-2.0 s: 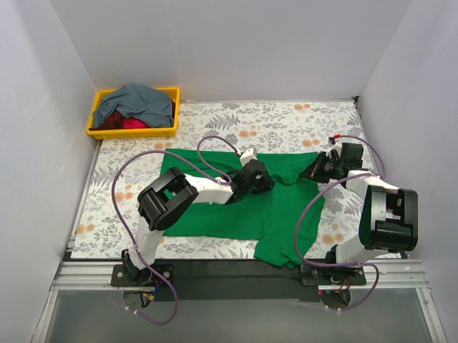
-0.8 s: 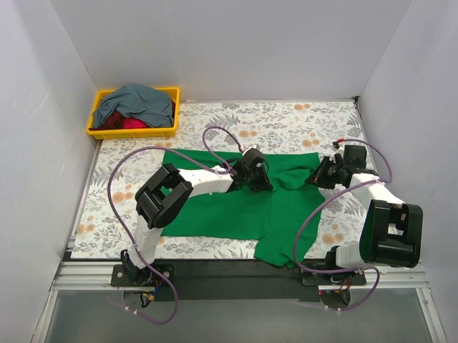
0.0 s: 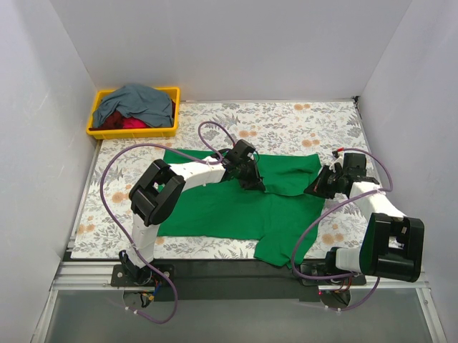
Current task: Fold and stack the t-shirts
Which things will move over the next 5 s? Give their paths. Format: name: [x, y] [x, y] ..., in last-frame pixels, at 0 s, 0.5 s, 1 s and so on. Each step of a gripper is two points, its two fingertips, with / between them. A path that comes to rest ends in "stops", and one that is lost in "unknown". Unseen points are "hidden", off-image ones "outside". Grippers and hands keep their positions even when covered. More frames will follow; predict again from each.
robot's left gripper: [264, 190]/[265, 189] [262, 192]/[264, 191] [261, 192]/[263, 192] [262, 189]/[264, 188] [255, 197]/[261, 196] [197, 152]/[206, 146] [176, 160]/[181, 157] [173, 161]/[176, 159] [164, 162]/[174, 157] [158, 172]/[167, 164] [160, 173]/[166, 167]
robot's right gripper: [305, 190]/[305, 190] [304, 201]/[304, 201] [305, 207]/[305, 207] [309, 200]/[309, 200] [304, 207]/[311, 210] [319, 165]/[324, 170] [317, 162]/[320, 164] [320, 155]/[320, 155] [319, 149]/[323, 152] [293, 155]/[302, 156] [290, 175]/[300, 176]

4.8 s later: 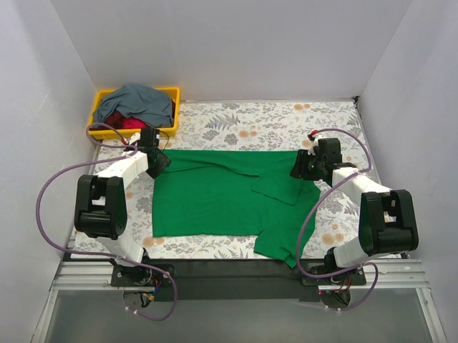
green t-shirt: [238, 199] [238, 199] [238, 199] [238, 199] [238, 199] [238, 199] [243, 193] [246, 187] stops
robot's left gripper: [159, 173]/[166, 166] [161, 174]/[166, 168] [162, 169]/[164, 167] [157, 163]/[159, 162] [156, 172]/[159, 170] [150, 165]/[160, 159] [161, 166]/[167, 162] [166, 160]/[175, 154] [168, 176]/[184, 166] [162, 221]/[173, 214] [163, 231]/[173, 224]
robot's right gripper: [290, 174]/[300, 175] [290, 176]/[299, 177] [289, 178]/[298, 178] [289, 179]/[298, 180] [290, 180]/[300, 180] [299, 163]/[306, 164] [307, 161]/[310, 163] [316, 148]/[321, 151] [306, 153]/[319, 156] [300, 187]/[314, 188] [301, 192]/[315, 193]

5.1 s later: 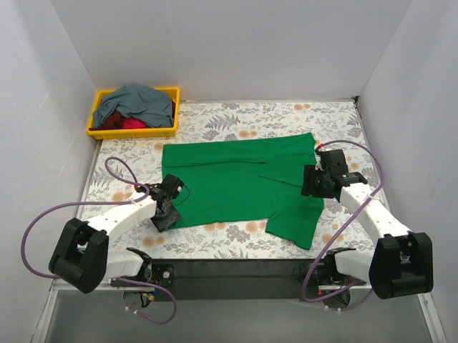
green t-shirt: [247, 186] [247, 186] [247, 186] [247, 184] [247, 180] [247, 175] [246, 171] [245, 169] stops
robot's left gripper: [166, 229]/[173, 224] [170, 227]/[171, 226] [170, 226]/[172, 225] [169, 227]/[171, 226] [165, 216]/[166, 215] [165, 200]/[166, 198] [164, 193]/[165, 192] [163, 184]/[164, 183] [163, 186]/[165, 185] [162, 182]/[164, 181] [163, 179]/[165, 178]
robot's right gripper: [302, 192]/[316, 194] [317, 202]/[330, 206] [320, 208]/[325, 210] [323, 209]/[323, 209] [325, 195]/[325, 195] [322, 183]/[322, 183] [319, 174]/[319, 174] [318, 173]/[318, 173] [317, 172]/[317, 172] [316, 167]/[316, 167] [316, 168]/[316, 168]

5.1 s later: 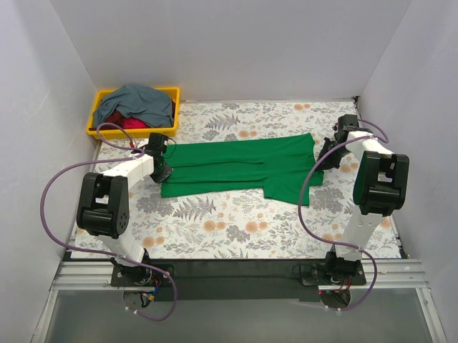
robot's left gripper: [163, 180]/[165, 178] [152, 176]/[165, 165] [172, 193]/[189, 183] [172, 192]/[189, 183] [161, 177]/[177, 170] [161, 178]/[176, 171] [161, 178]/[176, 172] [162, 180]/[177, 173] [165, 185]/[180, 178] [170, 189]/[175, 186] [168, 193]/[173, 191]
robot's right gripper: [316, 169]/[316, 169] [315, 166]/[324, 170] [306, 202]/[315, 206] [306, 202]/[306, 202] [300, 170]/[300, 170] [286, 144]/[286, 144] [285, 136]/[285, 136] [289, 132]/[289, 132] [287, 135]/[294, 141] [242, 152]/[246, 151] [214, 181]/[216, 180]

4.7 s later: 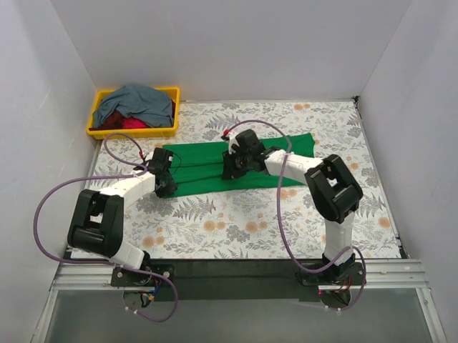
green t-shirt: [242, 165] [242, 165] [242, 165] [242, 165] [243, 165] [243, 172] [243, 174] [238, 177] [245, 185] [245, 189] [245, 189]
robot's left gripper: [168, 193]/[173, 191] [168, 193]/[173, 191] [168, 193]/[173, 191] [167, 193]/[172, 191] [167, 193]/[172, 191] [175, 212]/[182, 207] [176, 173]/[185, 167] [180, 182]/[188, 178] [213, 227]/[222, 221] [217, 221]/[231, 211] [185, 202]/[200, 195]
robot's right gripper: [223, 177]/[225, 176] [211, 176]/[213, 175] [210, 157]/[213, 156] [259, 160]/[265, 160] [308, 181]/[313, 184] [329, 175]/[333, 179] [310, 165]/[316, 169] [306, 166]/[310, 169] [287, 131]/[291, 132] [278, 139]/[285, 141] [246, 153]/[251, 151]

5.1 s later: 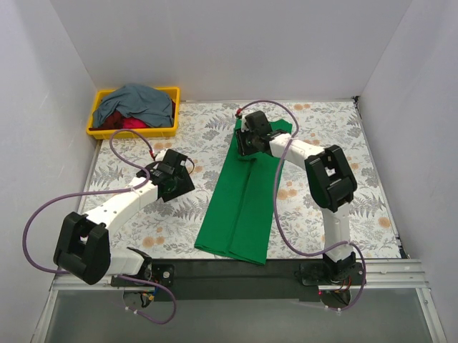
green t-shirt: [245, 189] [245, 189] [245, 189] [245, 189] [245, 189] [245, 189] [246, 189] [246, 189] [256, 179] stops
robot's left gripper: [175, 196]/[190, 189] [167, 190]/[182, 184] [167, 189]/[182, 183] [167, 189]/[181, 183] [167, 189]/[181, 183] [167, 190]/[182, 184] [190, 209]/[202, 204] [211, 223]/[218, 219] [224, 220]/[235, 212] [201, 216]/[220, 207] [205, 240]/[226, 236]
robot's right gripper: [239, 152]/[245, 150] [238, 150]/[244, 148] [235, 156]/[239, 154] [239, 159]/[243, 157] [241, 157]/[241, 157] [239, 159]/[242, 157] [260, 154]/[267, 152] [272, 139]/[278, 139] [270, 122]/[275, 122] [283, 144]/[296, 145] [285, 225]/[299, 225]

